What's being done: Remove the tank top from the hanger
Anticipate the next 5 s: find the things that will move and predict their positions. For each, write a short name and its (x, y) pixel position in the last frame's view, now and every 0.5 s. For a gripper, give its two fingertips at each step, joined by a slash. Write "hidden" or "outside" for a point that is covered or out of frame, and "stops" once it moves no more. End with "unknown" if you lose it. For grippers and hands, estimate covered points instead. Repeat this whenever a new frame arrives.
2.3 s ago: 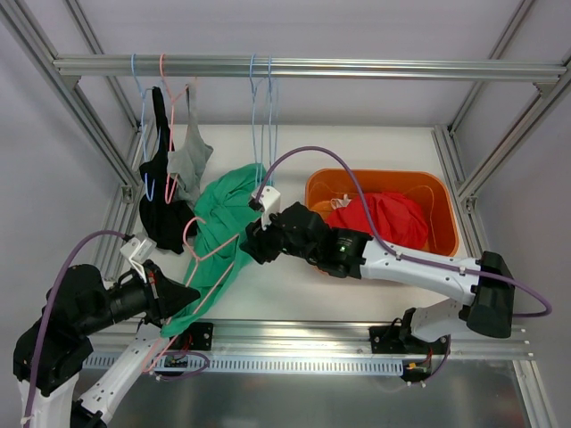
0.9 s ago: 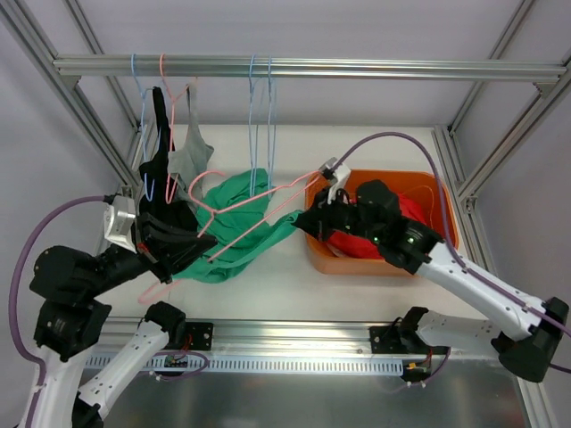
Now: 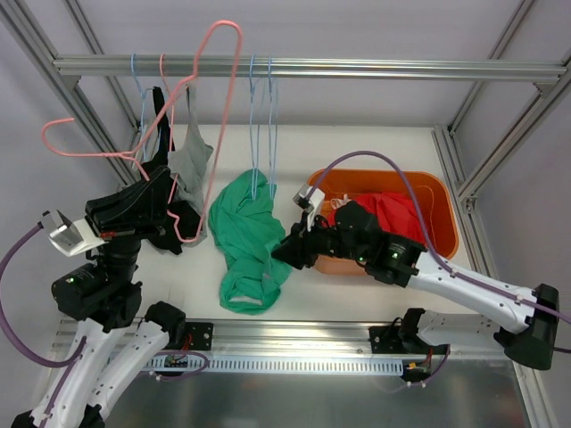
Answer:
green tank top: (248, 240) (252, 242) (253, 243) (255, 243) (255, 243) (255, 243) (255, 243) (255, 243) (253, 242) (248, 244) (248, 259)
pink wire hanger: (171, 130) (177, 136) (191, 141) (205, 142) (215, 116) (234, 121) (239, 124) (244, 126) (242, 126) (244, 123) (245, 121)
robot's left gripper: (164, 165)/(164, 166) (165, 201)/(166, 201) (183, 166)/(184, 166) (198, 139)/(199, 139) (213, 113)/(214, 114) (231, 119)/(233, 120) (216, 118)/(232, 123) (163, 149)/(207, 155) (138, 210)/(178, 208) (151, 214)/(190, 215) (150, 215)/(189, 216)
robot's right gripper: (272, 253)/(277, 246) (282, 252)/(304, 230) (297, 246)/(322, 226) (299, 244)/(324, 224) (301, 245)/(325, 224) (300, 251)/(323, 230) (291, 256)/(313, 234) (268, 277)/(283, 249) (247, 279)/(256, 249) (232, 274)/(242, 247) (242, 297)/(243, 297)

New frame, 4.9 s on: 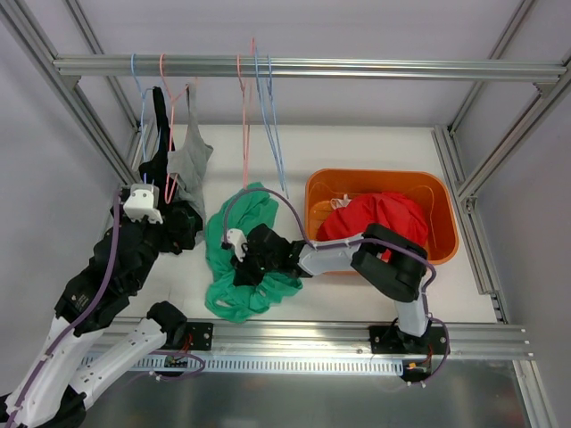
green tank top: (246, 256) (254, 267) (279, 268) (309, 267) (385, 216) (396, 202) (363, 227) (354, 226) (359, 224) stops
pink wire hanger: (246, 118) (241, 129) stops
robot's left gripper: (154, 214)/(193, 217) (139, 217)/(178, 215) (135, 217)/(174, 212) (136, 216)/(175, 211) (137, 216)/(176, 211) (137, 217)/(176, 212) (139, 217)/(177, 212) (139, 217)/(177, 212) (140, 215)/(177, 208) (138, 221)/(174, 212) (139, 237)/(175, 230)
robot's right gripper: (236, 282)/(236, 282) (243, 276)/(244, 275) (271, 259)/(271, 257) (309, 235)/(310, 233) (406, 180)/(407, 179) (404, 155)/(406, 155) (352, 207)/(353, 207) (334, 215)/(335, 214) (336, 193)/(364, 182) (410, 210)/(451, 209) (429, 253)/(470, 254)

